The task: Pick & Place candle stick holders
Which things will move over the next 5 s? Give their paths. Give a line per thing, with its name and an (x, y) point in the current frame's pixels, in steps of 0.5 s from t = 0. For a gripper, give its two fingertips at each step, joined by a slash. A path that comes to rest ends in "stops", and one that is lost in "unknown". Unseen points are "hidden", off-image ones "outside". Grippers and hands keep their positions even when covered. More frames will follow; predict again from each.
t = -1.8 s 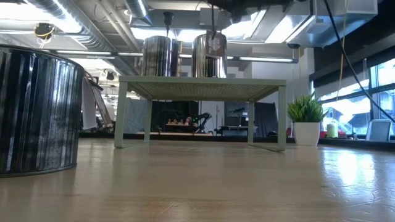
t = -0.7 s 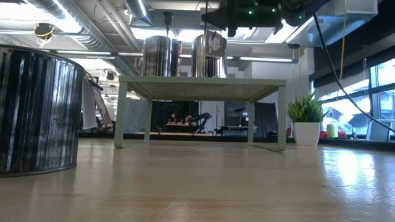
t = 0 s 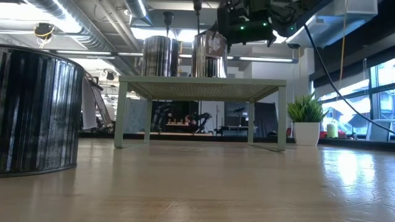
black candlestick holder: (199, 28) (202, 28) (205, 28) (207, 29) (206, 31) (206, 33) (205, 39) stops
robot's right gripper: (194, 39)/(194, 39) (201, 39)/(201, 39) (202, 38)/(202, 38) (201, 42)/(202, 42) (202, 41)/(203, 41) (201, 46)/(201, 46) (199, 53)/(199, 53) stops

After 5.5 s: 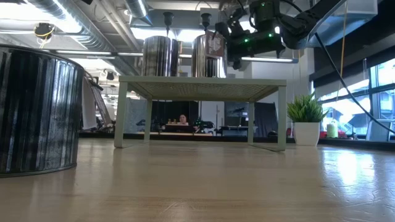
robot's left gripper: outside outside outside outside outside outside outside outside (38, 31)/(39, 20) (19, 59)/(20, 48) (2, 85)/(0, 74)
robot's right gripper: (199, 54)/(203, 58) (202, 45)/(206, 51) (207, 44)/(212, 49) (225, 34)/(229, 40) outside outside outside outside outside outside outside

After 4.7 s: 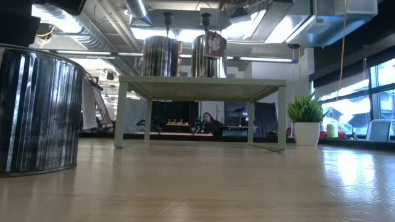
shiny metal can with tag: (23, 111) (28, 108) (26, 99) (91, 42) (96, 90) (87, 115) (87, 115) (87, 115) (87, 115) (89, 115) (81, 114)
robot's left gripper: (18, 65)/(20, 54) (12, 83)/(11, 73) (39, 77)/(39, 76) (97, 22)/(97, 22) (126, 1)/(126, 1) (74, 50)/(74, 50) (57, 52)/(60, 43) (57, 78)/(63, 67) (78, 83)/(85, 74) (75, 82)/(80, 75) (73, 96)/(77, 89)

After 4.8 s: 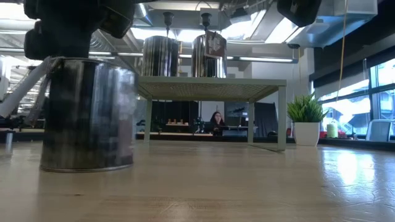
shiny metal can with tag: (90, 115) (68, 112) (77, 89) (82, 97) (88, 106) (93, 114) (93, 114) (93, 114) (113, 115) (129, 114) (126, 115)
robot's left gripper: (69, 94)/(74, 88) (70, 92)/(70, 92) (84, 71)/(84, 71) (105, 46)/(105, 46) (66, 29)/(66, 29) outside outside (21, 116)/(21, 116) (40, 161)/(40, 161) (91, 160)/(91, 159) (85, 163)/(85, 162)
robot's right gripper: outside outside outside outside/(269, 17) outside/(243, 8) (197, 11)/(208, 62) (176, 34)/(191, 75) (149, 100)/(176, 126) (124, 112)/(160, 127) (123, 115)/(161, 125) (111, 131)/(154, 142)

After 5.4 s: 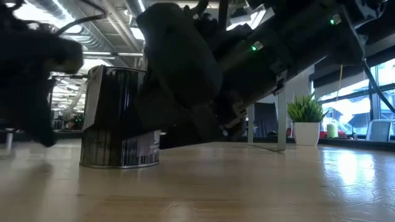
shiny metal can with tag: (122, 117) (129, 117) (136, 117) (134, 111) (129, 102) (109, 76) (88, 50) (99, 15) (195, 0) (272, 7) (267, 24)
robot's left gripper: (48, 146)/(48, 146) (106, 134)/(106, 134) (130, 140)/(131, 139) (127, 143)/(127, 143) (124, 144)/(124, 143) (112, 136)/(112, 136) (109, 93)/(109, 93) (87, 98)/(87, 97) (82, 66)/(82, 66) (86, 54)/(86, 54) (91, 47)/(91, 47)
robot's right gripper: (116, 138)/(159, 147) (111, 127)/(156, 142) (115, 125)/(159, 137) (110, 119)/(154, 135) (107, 109)/(150, 132) (86, 87)/(134, 116) (54, 45)/(115, 88) outside/(123, 58) outside/(203, 7) outside/(278, 18) (258, 40)/(279, 45)

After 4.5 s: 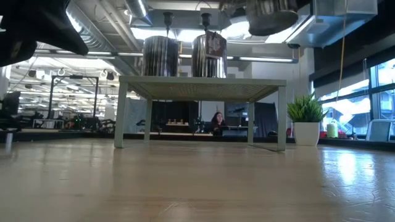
shiny metal can with tag: (272, 7) (267, 24) (264, 38) (261, 45) (257, 51) (256, 53) (256, 53) (256, 53) (256, 53) (256, 55) (255, 57)
robot's left gripper: (86, 54)/(86, 54) (91, 47)/(91, 47) (90, 41)/(90, 41) (84, 41)/(84, 40) (80, 38)/(80, 38) (81, 37)/(81, 37) stops
robot's right gripper: outside/(278, 18) (258, 40)/(279, 45) (255, 53)/(278, 56) (248, 52)/(273, 56) (243, 59)/(268, 65) (242, 61)/(267, 66) (242, 61)/(268, 67) (242, 61)/(268, 67) (241, 62)/(268, 67) stops

